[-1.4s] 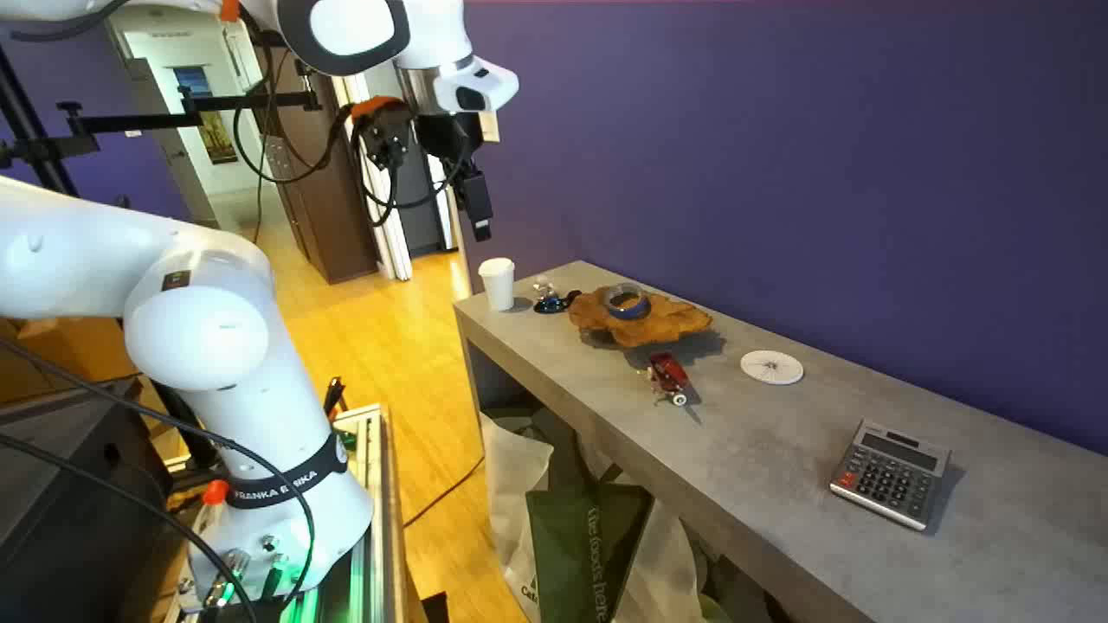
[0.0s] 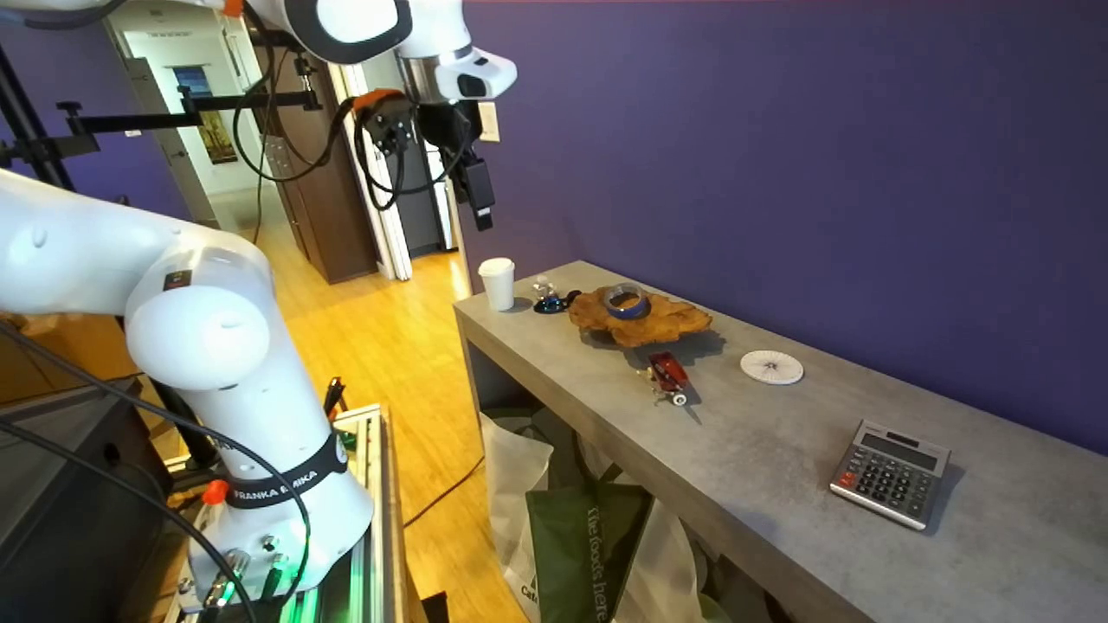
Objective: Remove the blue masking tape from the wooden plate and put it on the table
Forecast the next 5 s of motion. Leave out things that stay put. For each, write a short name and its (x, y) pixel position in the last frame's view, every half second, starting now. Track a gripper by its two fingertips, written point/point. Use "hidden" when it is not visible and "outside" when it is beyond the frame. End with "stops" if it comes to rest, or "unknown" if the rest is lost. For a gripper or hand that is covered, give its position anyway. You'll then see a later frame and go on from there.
gripper: (487, 228)/(469, 203) (483, 185)/(457, 170) (484, 192)/(457, 177) (531, 212)/(505, 196) (586, 223)/(561, 208) (609, 255)/(586, 239) (622, 283)/(601, 266) (624, 291)/(605, 273) (623, 292)/(607, 277) (621, 294)/(610, 282) (620, 292)/(613, 285)

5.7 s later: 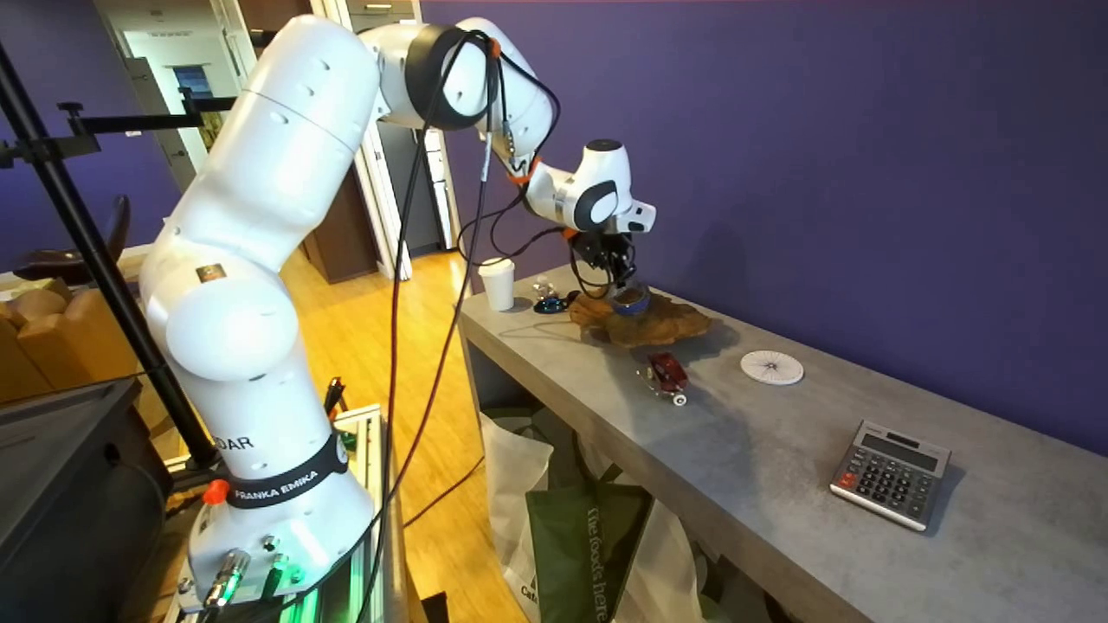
blue masking tape roll: (630, 301) (614, 269) (600, 265) (585, 263) (572, 261) (567, 260) (568, 262) (564, 270) (559, 270) (552, 271) (546, 273)
gripper: (621, 286)/(619, 284) (607, 258)/(604, 256) (573, 256)/(569, 255) (562, 258)/(559, 257) (558, 259)/(554, 259) (553, 258)/(549, 259) (557, 263)/(553, 265) (552, 271)/(548, 272) (549, 269)/(545, 269) (541, 271)/(537, 272) (534, 271)/(530, 272)

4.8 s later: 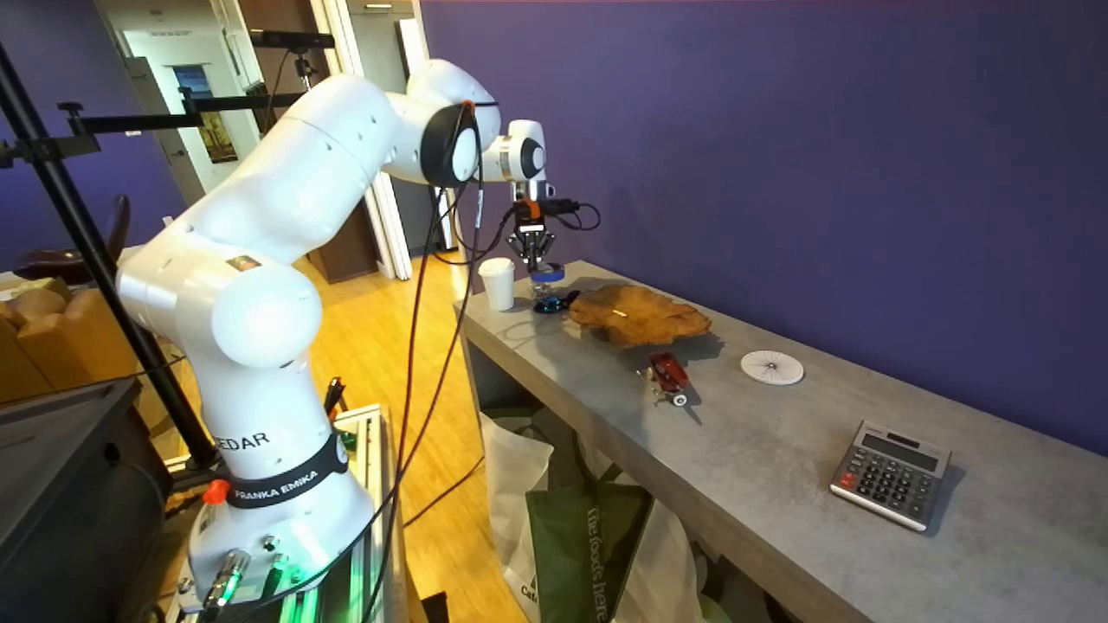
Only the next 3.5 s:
gripper: (536, 271)/(532, 272) (534, 271)/(529, 272) (541, 269)/(521, 271) (551, 259)/(519, 264) (575, 234)/(542, 238) (587, 214)/(553, 215) (574, 211)/(542, 210) (564, 217)/(533, 214)

